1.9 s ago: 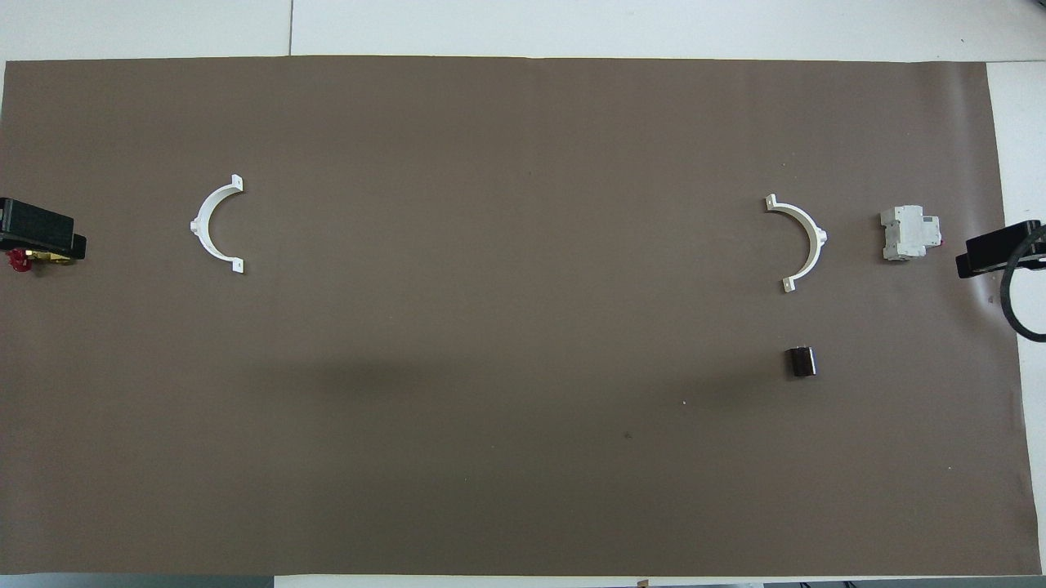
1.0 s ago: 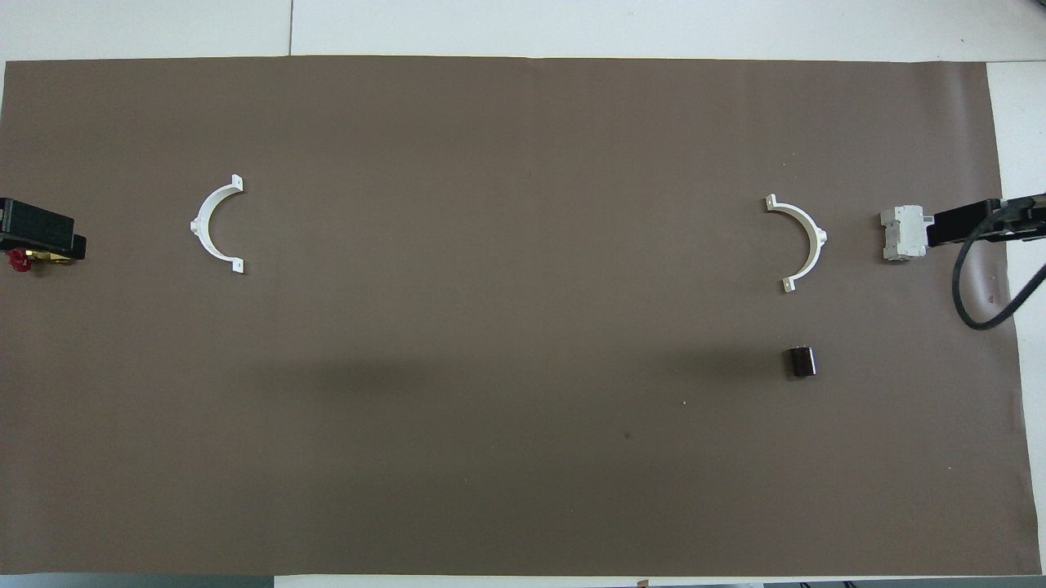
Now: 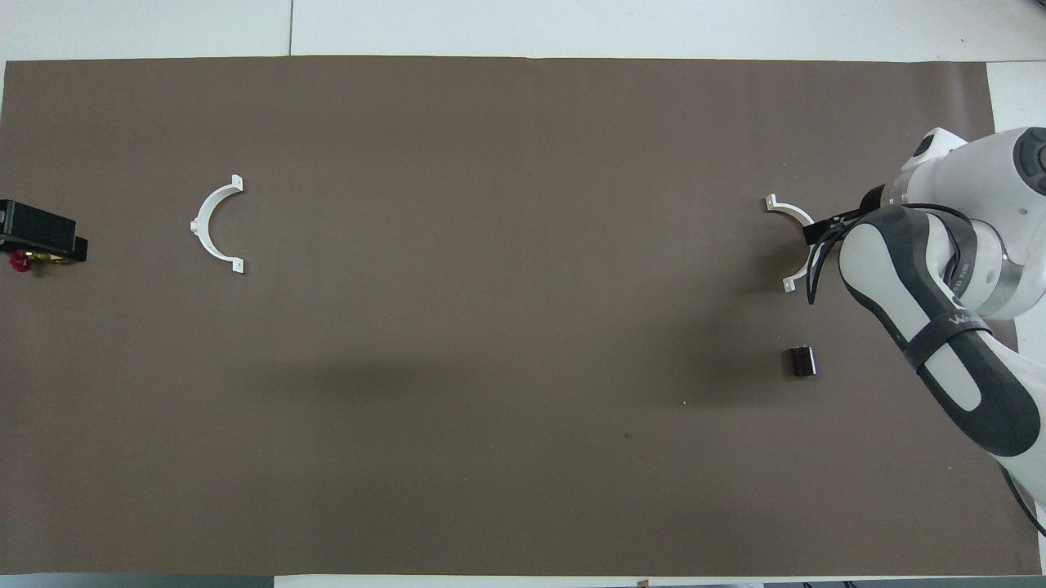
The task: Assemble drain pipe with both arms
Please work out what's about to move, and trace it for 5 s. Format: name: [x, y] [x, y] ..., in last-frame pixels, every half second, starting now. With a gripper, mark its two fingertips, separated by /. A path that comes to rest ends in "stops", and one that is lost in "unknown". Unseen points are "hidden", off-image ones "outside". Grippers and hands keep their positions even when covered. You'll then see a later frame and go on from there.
white half-ring pipe clamp: [217, 224] [217, 224] [217, 224] [217, 224] [217, 224] [217, 224] [201, 213] [226, 194] [376, 217] [465, 232] [498, 257]
white half-ring pipe clamp: [798, 243] [796, 243] [756, 229] [717, 215] [644, 220] [557, 249] [550, 262] stops
robot's left gripper: [74, 249]/outside [84, 240]/outside [140, 235]/[65, 236] [202, 227]/[140, 228] [227, 227]/[171, 227] [213, 224]/[183, 225] [185, 212]/[171, 212] [206, 189]/[191, 189] [360, 215]/[345, 216] [453, 229]/[440, 230] [482, 256]/[470, 257]
robot's right gripper: [863, 222]/[810, 235] [842, 224]/[805, 234] [829, 233]/[808, 239] [794, 219]/[782, 222] [653, 220]/[640, 220] [581, 249]/[568, 249] [572, 261]/[560, 262] [580, 263]/[558, 264] [684, 222]/[622, 222] [820, 220]/[747, 220] [956, 262]/[866, 261]

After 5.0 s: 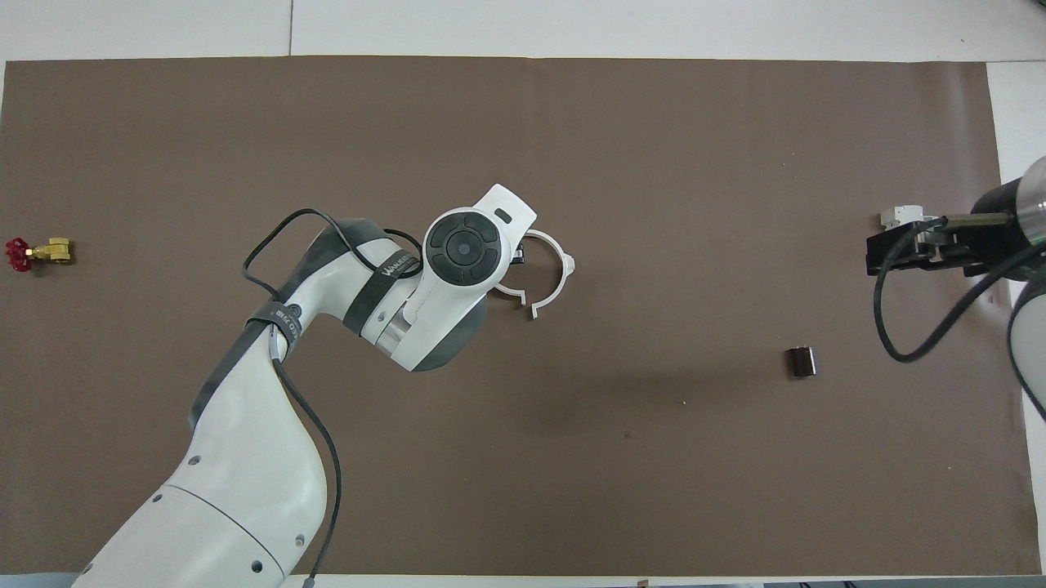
robot's left gripper: [482, 256]/[470, 258] [488, 268]/[476, 269] [493, 270]/[480, 271] [490, 265]/[478, 266] [491, 266]/[479, 267] [493, 267]/[480, 268] [501, 266]/[472, 269] [498, 242]/[440, 250] [333, 193]/[266, 206] [188, 212]/[111, 218] [100, 207]/[13, 214]
robot's right gripper: [961, 263]/[870, 262] [1010, 278]/[918, 278] [1009, 277]/[917, 277] [1013, 272]/[921, 271] [1017, 271]/[926, 269] [1024, 269]/[933, 266] stops

